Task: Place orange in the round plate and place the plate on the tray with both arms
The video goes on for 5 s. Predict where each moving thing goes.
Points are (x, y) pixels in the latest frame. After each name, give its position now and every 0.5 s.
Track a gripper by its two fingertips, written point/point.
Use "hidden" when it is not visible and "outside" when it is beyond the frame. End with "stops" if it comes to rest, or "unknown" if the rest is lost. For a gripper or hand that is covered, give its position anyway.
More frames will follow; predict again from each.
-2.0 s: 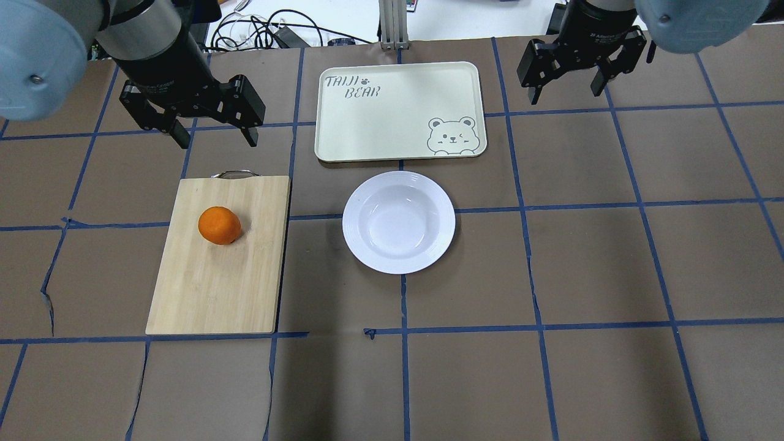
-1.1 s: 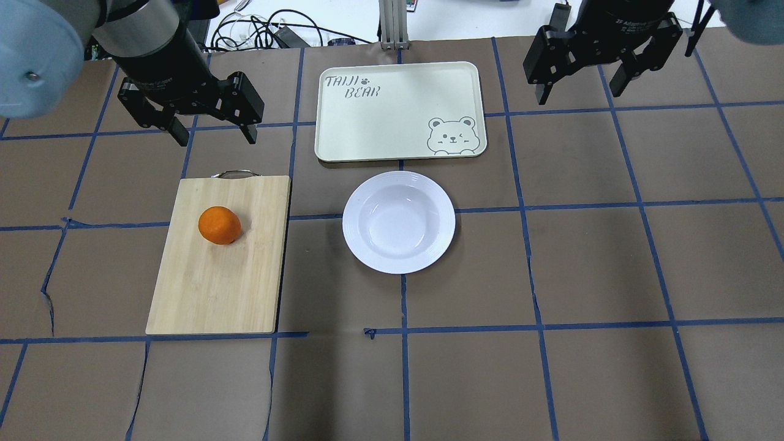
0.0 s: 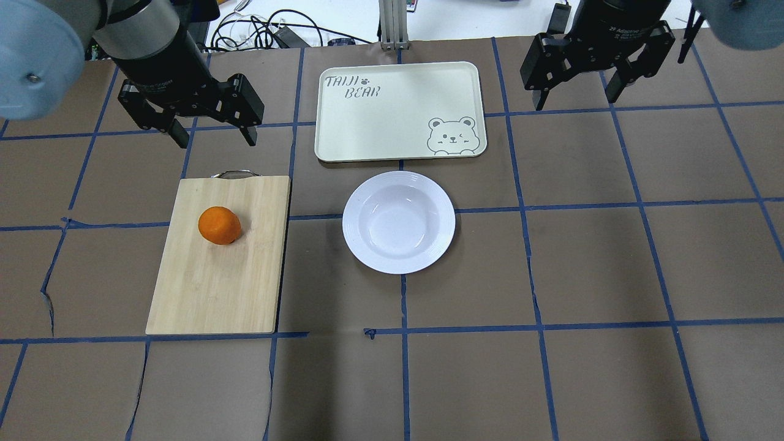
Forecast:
orange: (219, 225) (219, 225) (219, 225) (219, 225) (219, 225) (228, 224) (273, 218) (319, 211) (358, 210) (383, 217) (396, 218)
robot's left gripper: (188, 143)/(250, 140) (188, 143)/(250, 141) (173, 161)/(233, 157) (179, 193)/(229, 191) (194, 214)/(237, 215) (197, 219)/(238, 220) (211, 209)/(244, 210) (279, 202)/(312, 199) (346, 212)/(378, 203) (372, 220)/(403, 209) (370, 213)/(409, 199)

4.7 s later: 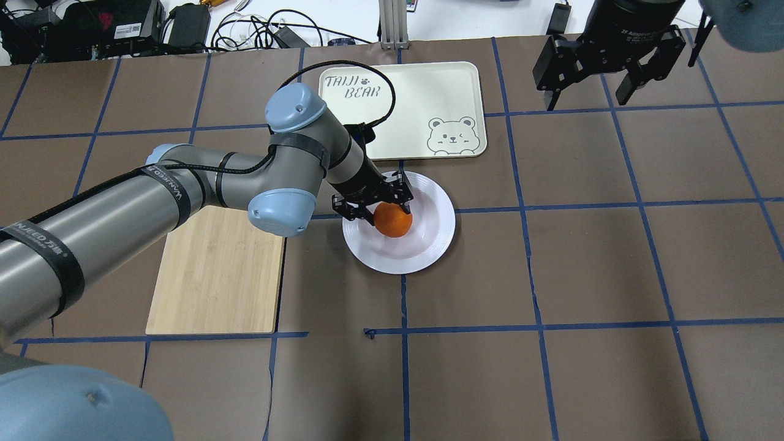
robot's left gripper: (377, 220)/(407, 209) (362, 201)/(403, 187) (314, 165)/(367, 154) (261, 163)/(325, 159) (233, 163)/(296, 158) (215, 158)/(279, 152) stops
robot's right gripper: (552, 110)/(618, 106) (550, 112)/(616, 110) (516, 121)/(573, 128) (488, 157)/(530, 171) (460, 188)/(492, 200) (440, 213)/(467, 223) (437, 223)/(461, 231) (433, 228)/(457, 237) (422, 232)/(445, 242) (416, 240)/(438, 249) (416, 247)/(425, 251)

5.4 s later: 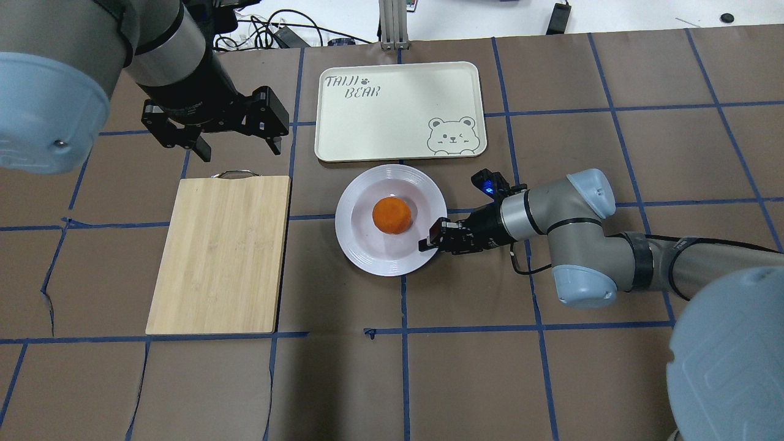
orange: (392, 216) (376, 216) (375, 209) (376, 157) (378, 105) (379, 81) (380, 89) (381, 103) (380, 110) (386, 115) (393, 120)
white round plate: (391, 219) (398, 212) (397, 209) (398, 155) (400, 102) (400, 76) (400, 81) (400, 94) (401, 105) stops
robot's right gripper: (422, 244)/(425, 245) (422, 234)/(425, 236) (419, 224)/(422, 227) (425, 169)/(426, 172) (427, 115)/(428, 118) (426, 93)/(427, 96) (426, 107)/(427, 109) (425, 117)/(426, 119) (425, 123)/(427, 127) (448, 103)/(458, 119) (493, 81)/(522, 105)

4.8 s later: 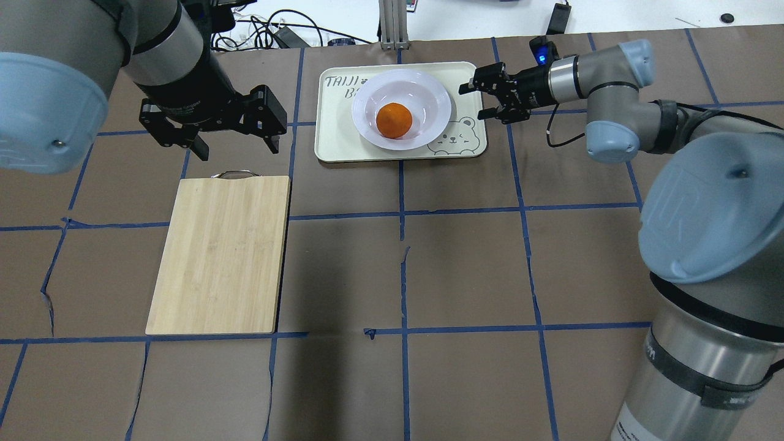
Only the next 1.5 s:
robot's right gripper: (478, 84)/(501, 109) (510, 82)/(554, 102) (518, 108)/(581, 113) (524, 120)/(590, 125)

